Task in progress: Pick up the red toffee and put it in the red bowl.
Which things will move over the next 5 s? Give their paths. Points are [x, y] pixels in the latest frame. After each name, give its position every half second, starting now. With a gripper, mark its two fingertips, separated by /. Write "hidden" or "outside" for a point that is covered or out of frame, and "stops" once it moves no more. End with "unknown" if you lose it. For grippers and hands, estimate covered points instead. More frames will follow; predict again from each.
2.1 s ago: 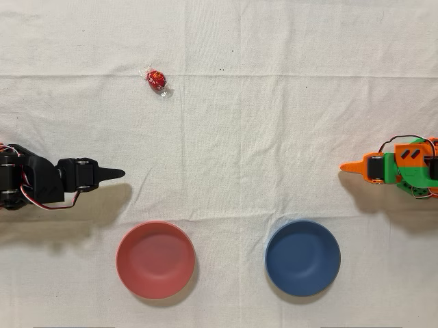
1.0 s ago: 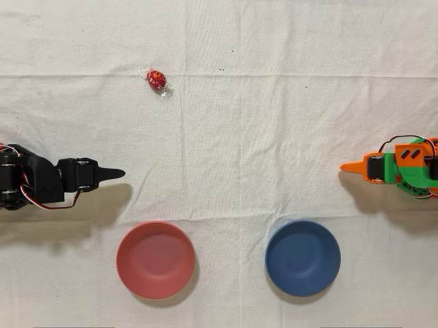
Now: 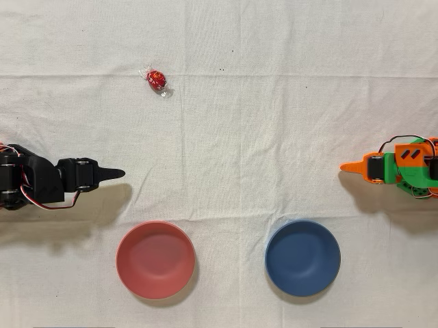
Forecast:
gripper: [123, 173]/[123, 173] [123, 172]/[123, 172] [127, 173]/[127, 173] [130, 171]/[130, 171] [135, 123]/[135, 123] [142, 100]/[142, 100] [138, 77]/[144, 68] [145, 77]/[155, 58] [148, 85]/[158, 67] [152, 87]/[162, 70] [156, 89]/[165, 72]

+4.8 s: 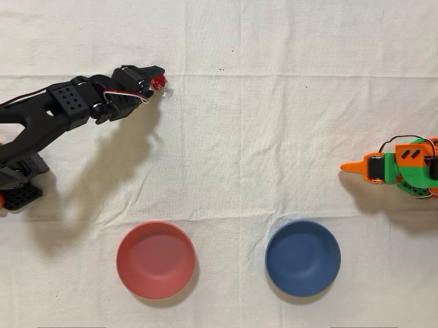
red wrapped toffee: [157, 81] [159, 81] [158, 82] [157, 80] [160, 78] [161, 79] [155, 89] [155, 111] [160, 158] [162, 207] [150, 241]
gripper: [155, 89]/[165, 72] [157, 89]/[165, 73] [152, 87]/[161, 72] [147, 83]/[155, 66] [159, 83]/[167, 67] [160, 83]/[164, 75] [155, 86]/[159, 79] [153, 110]/[158, 103] [160, 156]/[166, 149] [160, 209]/[167, 204] [149, 241]/[157, 238]

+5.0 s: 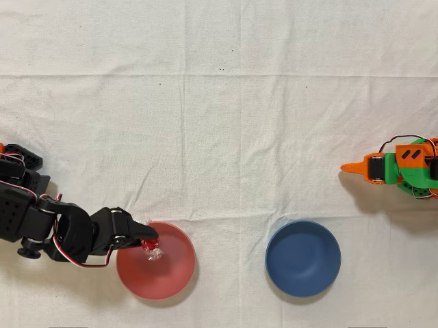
red wrapped toffee: [150, 241] [153, 260] [161, 254] [169, 249] [176, 244] stops
gripper: [149, 241]/[157, 238] [152, 262]/[160, 259] [157, 264]/[164, 261] [155, 266]/[171, 259] [148, 269]/[164, 264] [141, 215]/[145, 213] [129, 186]/[129, 186] [128, 175]/[128, 175] [128, 171]/[128, 171] [123, 173]/[123, 173] [123, 173]/[123, 173]

